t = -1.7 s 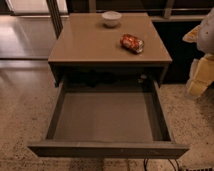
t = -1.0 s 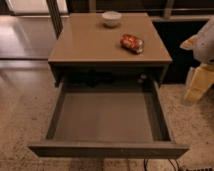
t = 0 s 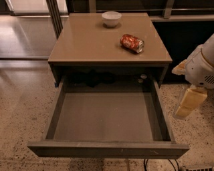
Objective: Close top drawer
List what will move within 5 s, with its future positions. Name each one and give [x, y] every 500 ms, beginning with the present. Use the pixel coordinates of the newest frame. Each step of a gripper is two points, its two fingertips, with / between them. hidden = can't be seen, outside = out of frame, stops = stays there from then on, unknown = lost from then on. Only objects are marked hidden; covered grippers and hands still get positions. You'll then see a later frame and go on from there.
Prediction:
robot gripper with yellow fingers: [172, 72]/[177, 117] [171, 84]/[173, 101] [171, 93]/[172, 96] [156, 111]/[157, 115] [145, 127]/[146, 132] [137, 141]/[138, 146] [134, 151]/[135, 157] [132, 159]/[133, 164] [128, 159]/[129, 164] [124, 158]/[124, 163] [122, 155]/[123, 159]

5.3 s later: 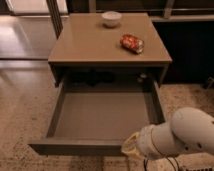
grey top drawer: [108, 110] [108, 109] [108, 108] [108, 103] [108, 99] [108, 96] [108, 96] [108, 91] [108, 88] [108, 85] [109, 79]
robot gripper with yellow fingers: [122, 148]/[122, 151] [121, 149]/[121, 152] [119, 149]/[119, 153] [118, 144]/[118, 147] [117, 139]/[116, 142] [116, 134]/[115, 137] [115, 131]/[115, 134] [113, 123]/[113, 126] [112, 117]/[112, 120] [112, 112]/[111, 115] [110, 105]/[109, 107]

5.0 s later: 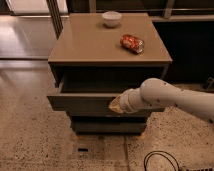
grey top drawer: [109, 79] [109, 79] [109, 77] [109, 76] [109, 74] [109, 73] [109, 71] [109, 70] [109, 70] stops
robot gripper with yellow fingers: [110, 105]/[109, 107] [110, 103]/[110, 105] [112, 97]/[111, 99] [112, 96]/[111, 98] [112, 95]/[111, 97] [114, 91]/[113, 94] [116, 88]/[115, 90] [118, 86]/[118, 88] [117, 88]/[116, 90] [116, 88]/[115, 90] [118, 85]/[117, 87]

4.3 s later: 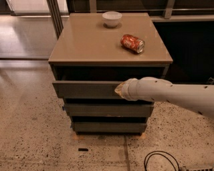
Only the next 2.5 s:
robot gripper with yellow fingers: [116, 89]/[115, 91] [117, 86]/[116, 88] [118, 83]/[118, 85] [119, 81]/[119, 83] [118, 82]/[117, 84] [117, 83]/[116, 85]

